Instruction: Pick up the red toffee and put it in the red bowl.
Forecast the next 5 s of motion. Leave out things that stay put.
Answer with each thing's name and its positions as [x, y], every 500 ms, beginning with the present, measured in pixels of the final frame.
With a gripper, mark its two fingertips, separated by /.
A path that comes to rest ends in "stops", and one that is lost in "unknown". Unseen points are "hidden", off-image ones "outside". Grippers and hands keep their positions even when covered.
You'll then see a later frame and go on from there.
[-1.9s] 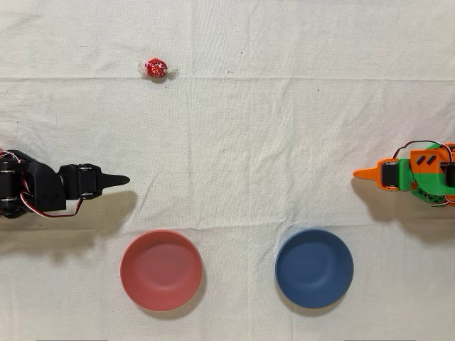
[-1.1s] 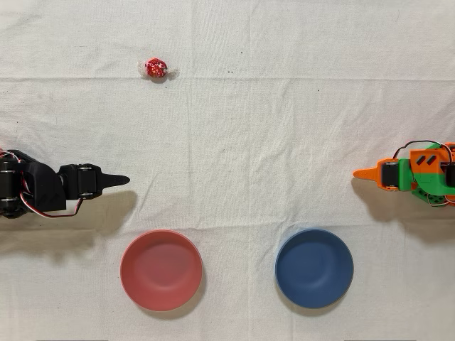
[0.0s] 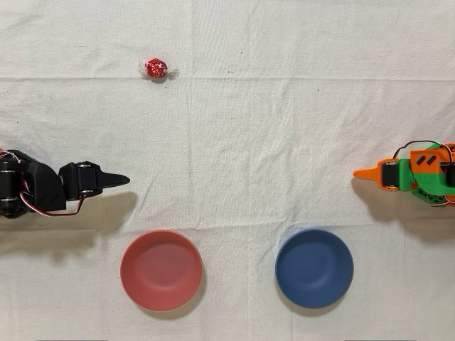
gripper: [127, 181]/[127, 181] [126, 181]/[126, 181] [122, 174]/[122, 174] [125, 138]/[125, 137] [126, 100]/[126, 100] [138, 83]/[138, 83] [145, 78]/[148, 74] [136, 83]/[156, 61] [137, 81]/[157, 56] [140, 82]/[159, 58] [144, 81]/[162, 57]

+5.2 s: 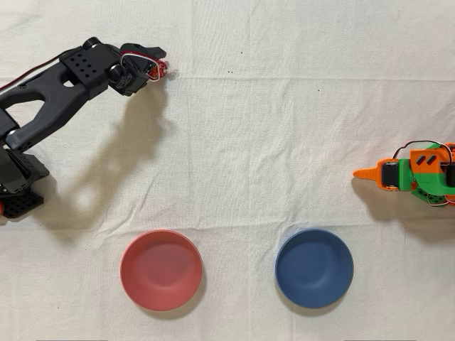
red wrapped toffee: [157, 68] [157, 67] [157, 67] [157, 69] [155, 75] [152, 84] [148, 105] [152, 149] [158, 207] [160, 262] [158, 279]
gripper: [146, 81]/[165, 56] [150, 78]/[167, 53] [153, 76]/[168, 54] [154, 79]/[161, 69] [151, 82]/[158, 72] [148, 86]/[156, 76] [144, 102]/[151, 91] [149, 150]/[158, 140] [157, 211]/[168, 205] [157, 265]/[168, 263] [155, 275]/[167, 274]

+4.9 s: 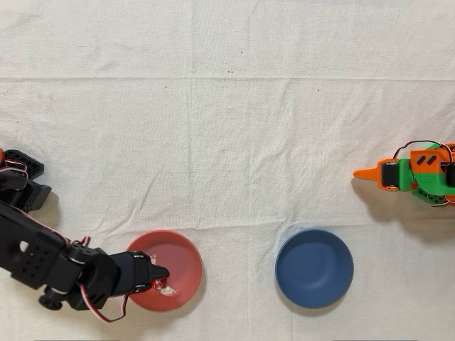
red wrapped toffee: [158, 279] [161, 278] [182, 263] stops
gripper: [154, 276]/[166, 275] [156, 276]/[168, 275] [152, 282]/[178, 281] [150, 283]/[179, 282] [143, 282]/[147, 283] [150, 275]/[150, 275] [151, 220]/[151, 220] [143, 203]/[143, 203] [143, 198]/[143, 198] [141, 186]/[141, 186] [126, 183]/[126, 183]

